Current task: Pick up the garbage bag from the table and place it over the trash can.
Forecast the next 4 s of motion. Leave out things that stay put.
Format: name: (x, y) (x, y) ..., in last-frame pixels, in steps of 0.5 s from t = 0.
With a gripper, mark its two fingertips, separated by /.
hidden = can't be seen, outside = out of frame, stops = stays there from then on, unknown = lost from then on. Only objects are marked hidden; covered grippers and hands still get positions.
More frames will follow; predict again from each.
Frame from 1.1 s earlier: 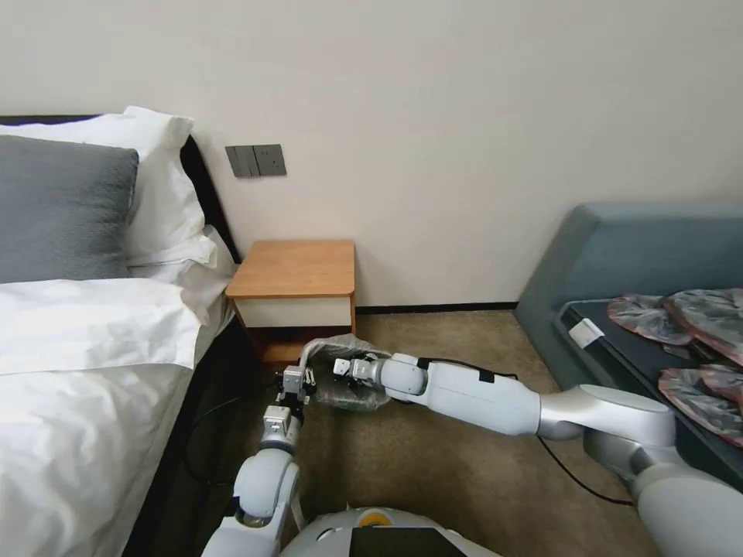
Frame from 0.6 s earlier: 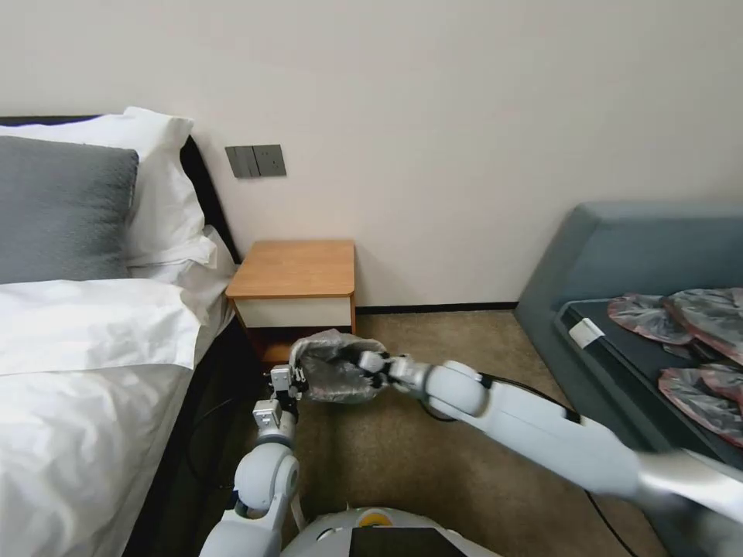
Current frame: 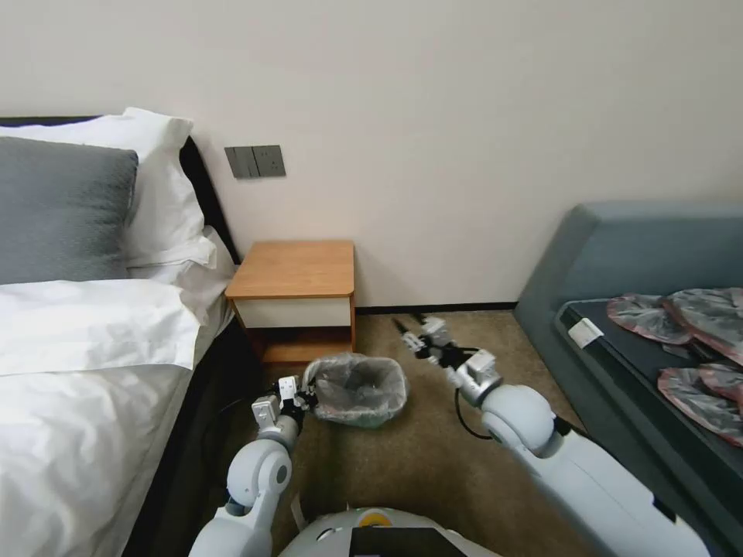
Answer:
green trash can: (355, 392) (362, 410) stops
translucent gray garbage bag: (354, 390) (362, 406) (362, 406) (362, 400) stops
robot's left gripper: (313, 377)/(314, 377) (322, 394)/(323, 394) (320, 399)/(326, 398) (311, 395)/(335, 389) (303, 381)/(334, 374) (280, 359)/(315, 359) (278, 368)/(312, 367) stops
robot's right gripper: (407, 312)/(393, 321) (459, 308)/(425, 318) (455, 315)/(420, 326) (449, 319)/(414, 331) (426, 333)/(392, 347) (444, 342)/(406, 350) (446, 349)/(409, 353) stops

